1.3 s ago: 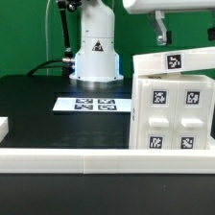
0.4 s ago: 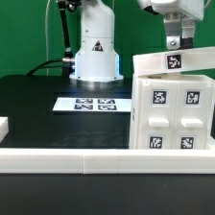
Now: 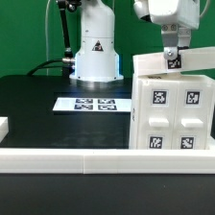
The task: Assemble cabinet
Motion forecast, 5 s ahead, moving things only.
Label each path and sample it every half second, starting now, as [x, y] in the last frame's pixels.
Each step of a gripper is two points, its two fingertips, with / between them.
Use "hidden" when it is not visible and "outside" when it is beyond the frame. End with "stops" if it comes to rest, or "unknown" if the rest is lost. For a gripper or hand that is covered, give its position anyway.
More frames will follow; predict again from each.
gripper: [172, 58]/[181, 58] [172, 58]/[180, 58] [167, 58]/[184, 58] [160, 58]/[190, 58] [156, 59]/[193, 58] [156, 59]/[193, 58] [159, 61]/[191, 57] [161, 63]/[182, 58] [170, 62]/[179, 57] [179, 61]/[174, 58] [183, 56]/[179, 50]

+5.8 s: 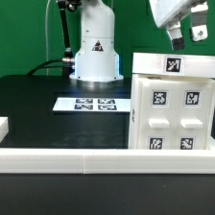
white rectangular cabinet top: [174, 65] [174, 65] [174, 65] [174, 65] [174, 65] [174, 65] [174, 66] [174, 67] [175, 67] [177, 67] [180, 67]
gripper: [179, 48]/[198, 39] [170, 48]/[208, 36] [164, 44]/outside [162, 45]/outside [164, 50]/[206, 45] [167, 52]/[193, 50] [163, 57]/[183, 55] [163, 60]/[177, 58] [159, 60]/[179, 58] [155, 60]/[185, 59] [155, 61]/[192, 59]

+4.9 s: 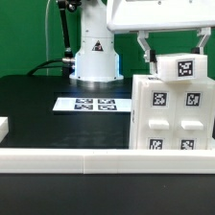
white rectangular cabinet top: [180, 67] [179, 66] [177, 65] [176, 63] [177, 65] [177, 66] [176, 69] stops
gripper: [155, 61]/[192, 59] [156, 61]/[193, 58] [161, 62]/[194, 58] [168, 62]/[189, 57] [176, 62]/[182, 58] [177, 62]/[182, 57] [180, 51]/[189, 41] [171, 50]/[200, 42] [162, 52]/[207, 41] [155, 50]/[210, 42] [156, 52]/[209, 46]

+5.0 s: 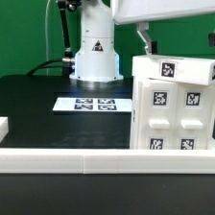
gripper: [156, 52]/[209, 46] [158, 55]/[199, 49] [162, 62]/[190, 57] [158, 66]/[187, 61] [161, 65]/[182, 62] [157, 65]/[186, 62] [156, 64]/[192, 62] [158, 64]/[194, 63] [160, 64]/[193, 63] [167, 64]/[191, 64] [175, 64]/[186, 64]

